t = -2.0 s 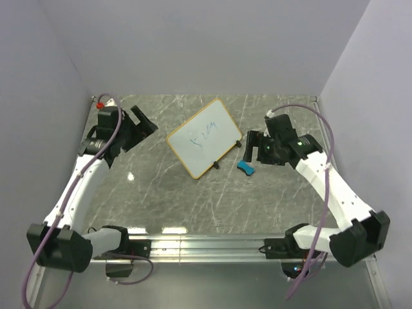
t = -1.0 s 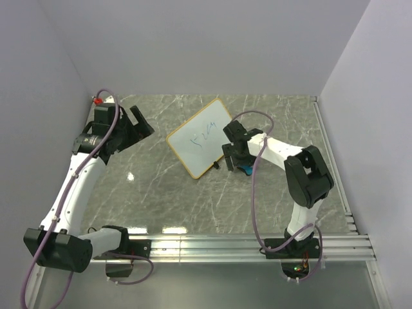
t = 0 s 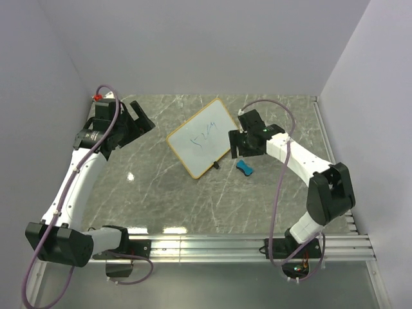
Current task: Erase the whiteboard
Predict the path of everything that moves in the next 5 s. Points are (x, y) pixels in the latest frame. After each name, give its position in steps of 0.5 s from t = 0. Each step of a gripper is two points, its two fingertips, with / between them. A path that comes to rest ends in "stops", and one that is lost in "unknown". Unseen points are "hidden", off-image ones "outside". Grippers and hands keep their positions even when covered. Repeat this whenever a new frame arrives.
blue bone-shaped eraser: (245, 168) (245, 168) (244, 169) (243, 168) (232, 146) (215, 112) (211, 122) (209, 125) (210, 126) (215, 122) (218, 123)
robot's left gripper: (134, 137)/(153, 124) (138, 137)/(157, 125) (135, 138)/(154, 126) (136, 138)/(155, 126) (144, 120)/(163, 110) (171, 127)/(187, 120) (179, 125)/(194, 119) (186, 122)/(189, 121) (190, 123)/(193, 122) (198, 126)/(198, 126) (196, 128)/(197, 128)
robot's right gripper: (233, 156)/(250, 154) (233, 167)/(249, 165) (235, 167)/(247, 166) (241, 168)/(243, 167) (237, 156)/(237, 156) (213, 108)/(214, 108) (211, 121)/(212, 121) (208, 124)/(210, 124) (212, 125)/(213, 126) (215, 118)/(216, 119) (221, 122)/(222, 123)

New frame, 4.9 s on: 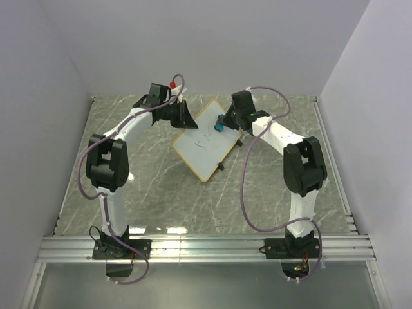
blue bone-shaped eraser: (220, 123) (204, 125) (192, 148) (208, 138) (214, 126) (202, 143) (196, 143) (211, 124) (198, 144) (200, 154) (233, 154)
robot's left gripper: (196, 127)/(197, 127) (194, 128)/(194, 128) (194, 128)/(195, 128) (194, 128)/(195, 127) (193, 127)/(194, 127) (192, 127)/(193, 127) (192, 127)/(193, 127) (193, 127)/(193, 127) (193, 127)/(194, 127) (193, 127)/(193, 127) (184, 135)/(196, 133)
robot's right gripper: (221, 122)/(222, 123) (204, 124)/(206, 125) (189, 153)/(190, 153) (214, 136)/(215, 137) (214, 123)/(215, 124) (201, 142)/(202, 143) (197, 142)/(199, 142) (213, 121)/(215, 122) (208, 148)/(210, 149) (193, 153)/(195, 154) (234, 150)/(236, 151)

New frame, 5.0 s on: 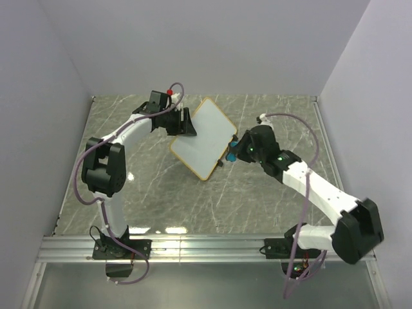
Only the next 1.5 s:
blue bone-shaped eraser: (232, 152) (248, 180) (252, 182) (252, 182)
robot's left gripper: (185, 135)/(196, 133) (177, 126)/(194, 124) (150, 115)/(172, 112) (137, 140)/(160, 135)
robot's right gripper: (232, 150)/(234, 151) (238, 174)/(251, 178) (242, 158)/(261, 163) (269, 151)/(287, 157)

